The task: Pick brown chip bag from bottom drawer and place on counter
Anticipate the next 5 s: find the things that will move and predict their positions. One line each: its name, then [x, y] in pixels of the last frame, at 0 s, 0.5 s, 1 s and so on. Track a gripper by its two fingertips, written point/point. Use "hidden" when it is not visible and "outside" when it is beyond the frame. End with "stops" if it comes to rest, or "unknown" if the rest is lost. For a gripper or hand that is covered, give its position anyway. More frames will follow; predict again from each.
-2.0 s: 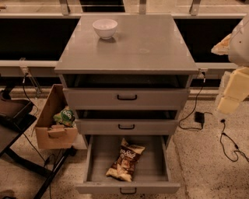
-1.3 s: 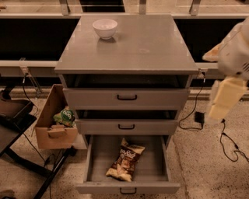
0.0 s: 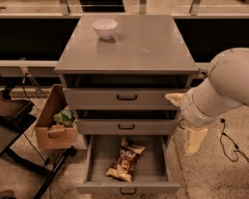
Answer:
robot gripper: [165, 96]/[191, 153] [150, 113]/[180, 162] [139, 126]/[170, 167] [135, 128]/[164, 165] [133, 130]/[160, 167] [127, 139]/[153, 171] [127, 146]/[153, 169] [130, 146]/[154, 167] [126, 146]/[150, 168] [120, 148]/[143, 168] [113, 151]/[136, 170]

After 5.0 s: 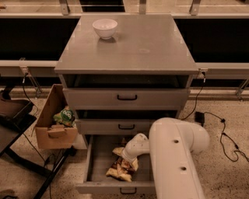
brown chip bag: [126, 161] [125, 161] [125, 160] [124, 160] [124, 160] [136, 159] [151, 168] [161, 172] [166, 171] [172, 153] [182, 128]
robot gripper: [113, 151]/[136, 170] [109, 156]/[133, 171] [110, 160]/[130, 170] [113, 162]/[127, 170] [116, 164]/[124, 169] [130, 161]/[135, 166] [144, 166]/[149, 174] [152, 170]/[157, 180] [156, 168]/[162, 178] [161, 147]/[167, 157] [171, 119]/[177, 130]

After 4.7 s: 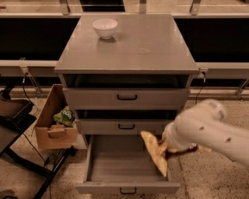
brown chip bag: [174, 147] [186, 119] [191, 101] [193, 89] [195, 77] [191, 46] [178, 27] [166, 20] [164, 23] [162, 25] [160, 30]
robot gripper: [163, 140]/[169, 150] [175, 109]/[181, 120] [179, 91]/[186, 102] [181, 78]/[187, 90] [182, 66]/[188, 78] [179, 35]/[185, 47] [169, 17]/[175, 28] [160, 10]/[166, 20] [157, 11]/[166, 21] [155, 12]/[166, 22] [153, 9]/[168, 24]

